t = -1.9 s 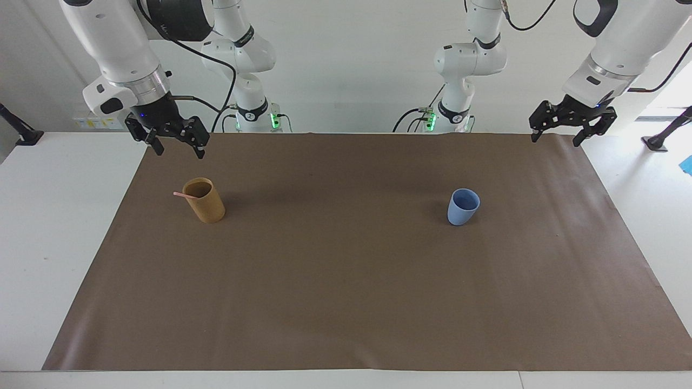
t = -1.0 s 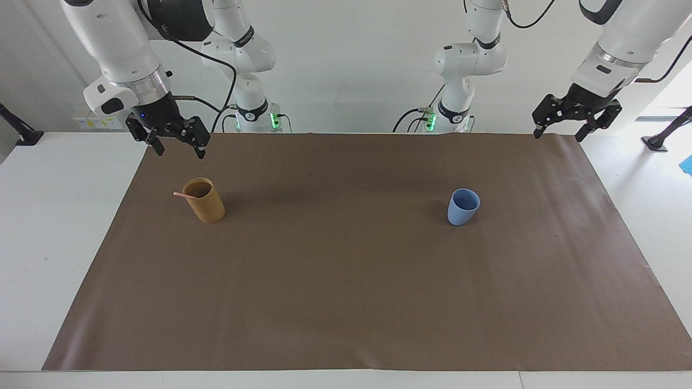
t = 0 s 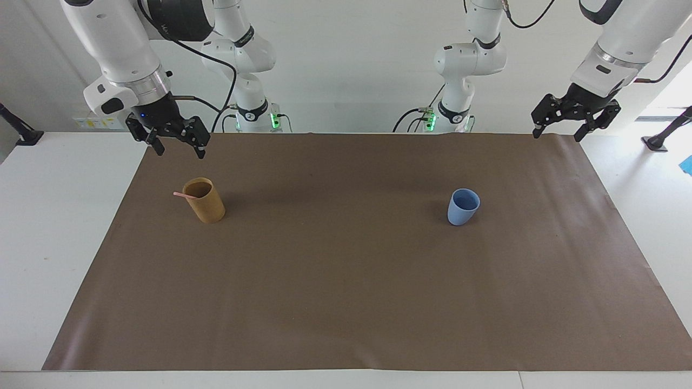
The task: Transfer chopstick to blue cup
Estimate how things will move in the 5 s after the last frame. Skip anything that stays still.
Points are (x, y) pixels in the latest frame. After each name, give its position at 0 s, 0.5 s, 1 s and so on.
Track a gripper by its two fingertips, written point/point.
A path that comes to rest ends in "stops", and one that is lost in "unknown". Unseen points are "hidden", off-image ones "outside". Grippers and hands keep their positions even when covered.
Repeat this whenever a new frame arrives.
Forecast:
robot's left gripper: (539, 135)/(578, 138) (540, 135)/(579, 138) (540, 135)/(579, 138) (540, 135)/(579, 138) (540, 135)/(579, 138) (540, 135)/(579, 138) (539, 135)/(578, 138) (529, 142)/(567, 145) (491, 182)/(524, 182) (470, 200)/(500, 199) (464, 208)/(492, 207)
robot's right gripper: (163, 152)/(201, 155) (163, 152)/(201, 155) (163, 152)/(201, 155) (163, 152)/(201, 155) (163, 152)/(201, 155) (162, 153)/(199, 156) (161, 168)/(197, 172) (162, 181)/(196, 184) (157, 189)/(190, 190) (170, 196)/(182, 196) (170, 196)/(174, 196)

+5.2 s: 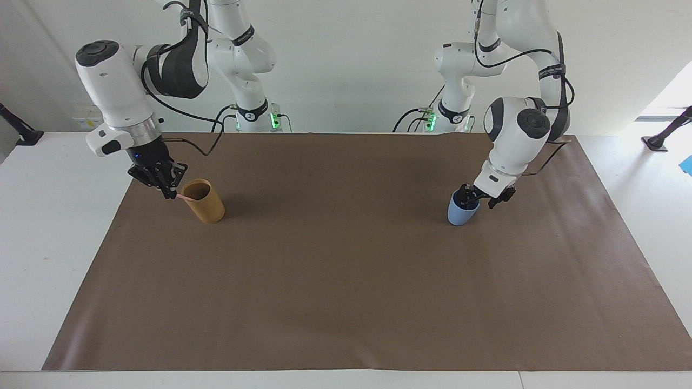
pink chopstick: (191, 200) (194, 173) (189, 170) (239, 170) (253, 168) (279, 165) (282, 164) (295, 162) (310, 171) (317, 181) (326, 184)
blue cup: (463, 206) (460, 207) (400, 186) (355, 190) (350, 192) (343, 198) stops
robot's left gripper: (465, 209)/(484, 208) (473, 209)/(475, 209) (413, 188)/(414, 188) (366, 192)/(368, 193) (354, 196)/(356, 196) (353, 201)/(355, 201) (346, 201)/(362, 204) (366, 194)/(398, 198) (442, 186)/(477, 188) (498, 183)/(533, 186) (530, 169)/(567, 172)
robot's right gripper: (165, 191)/(169, 191) (167, 166)/(170, 167) (161, 162)/(164, 163) (210, 160)/(212, 162) (241, 156)/(243, 158) (246, 155)/(247, 157) (249, 155)/(250, 156) (260, 153)/(262, 155) (283, 162)/(285, 163) (297, 172)/(299, 173) (301, 179)/(303, 180)

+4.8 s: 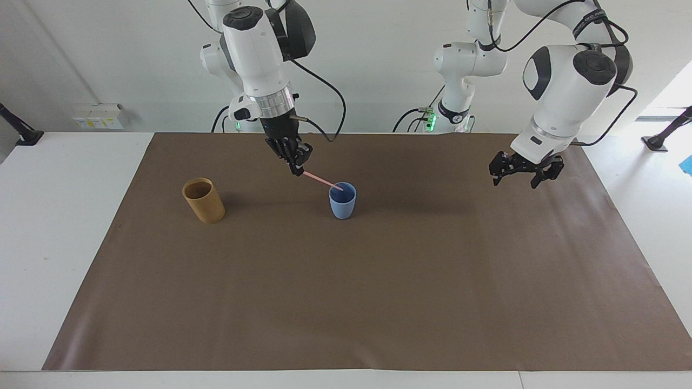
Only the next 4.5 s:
pink chopstick: (322, 182) (332, 189) (333, 189) (336, 195) stops
robot's left gripper: (518, 176)/(554, 179) (535, 152)/(575, 155) (535, 140)/(576, 144) (534, 140)/(575, 144) (532, 140)/(573, 144) (533, 133)/(574, 138) (533, 130)/(573, 135) (535, 126)/(575, 131) stops
robot's right gripper: (301, 174)/(303, 175) (309, 182)/(312, 183) (312, 182)/(316, 183) (310, 182)/(323, 185) (306, 181)/(326, 186) (267, 187)/(299, 190) (218, 173)/(252, 175) (193, 162)/(231, 165) (184, 153)/(223, 157) (186, 154)/(225, 158)

